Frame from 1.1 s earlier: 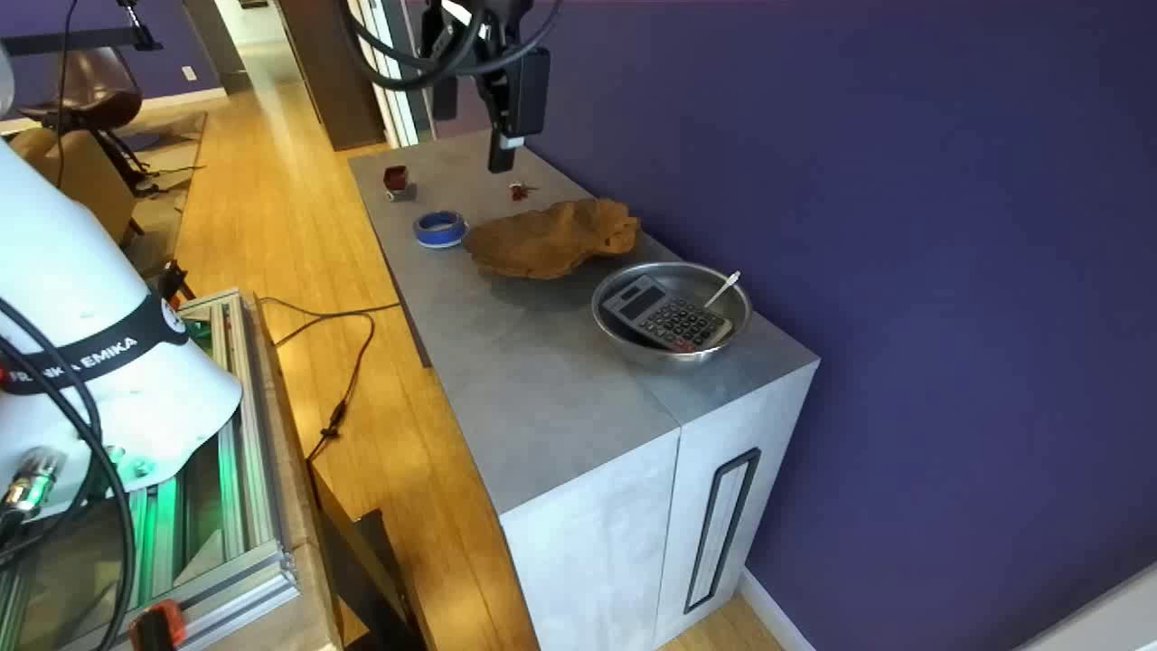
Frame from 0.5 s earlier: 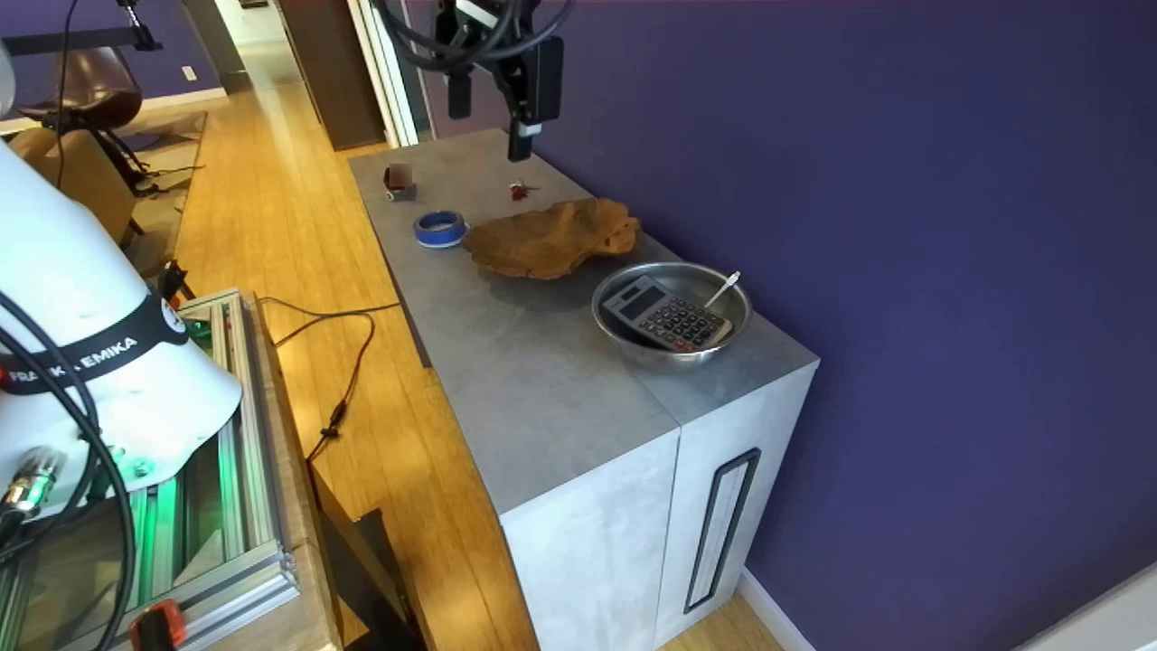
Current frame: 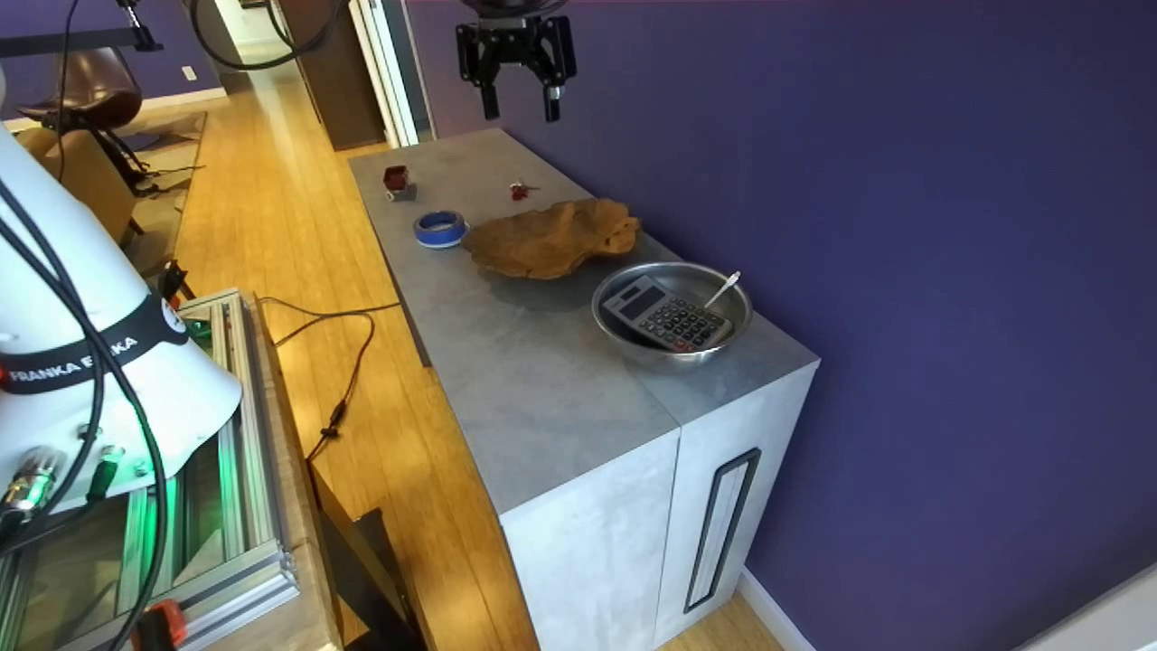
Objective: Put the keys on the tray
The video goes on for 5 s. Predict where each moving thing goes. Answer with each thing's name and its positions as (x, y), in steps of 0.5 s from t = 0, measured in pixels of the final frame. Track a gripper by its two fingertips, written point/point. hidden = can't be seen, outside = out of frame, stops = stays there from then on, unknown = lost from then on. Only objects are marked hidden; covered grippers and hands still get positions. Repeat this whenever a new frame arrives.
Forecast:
gripper: (553, 120)/(498, 120) (552, 125)/(498, 128) (546, 140)/(500, 133) (522, 156)/(481, 149) (531, 154)/(493, 146) (523, 174)/(489, 163) (525, 181)/(493, 172) (535, 173)/(504, 161) (529, 178)/(507, 169) (522, 184)/(516, 181) (521, 176)/(520, 176)

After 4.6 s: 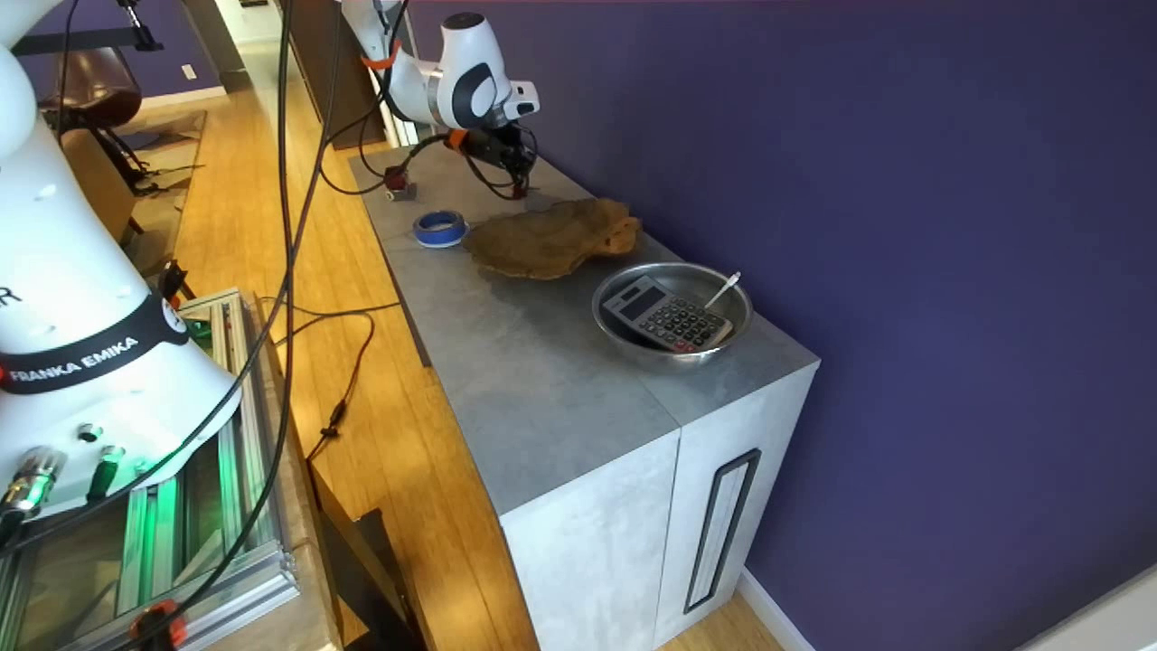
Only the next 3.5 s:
keys with red keychain: (521, 190) (509, 179) (498, 168) (499, 164) (528, 174) (557, 182) (587, 178) (586, 183)
gripper: (520, 183)/(517, 182) (522, 170)/(521, 170) (500, 144)/(499, 144) (482, 143)/(482, 142) (520, 147)/(520, 146) (554, 162)/(554, 161) (579, 154)/(578, 153) (581, 159)/(581, 158)

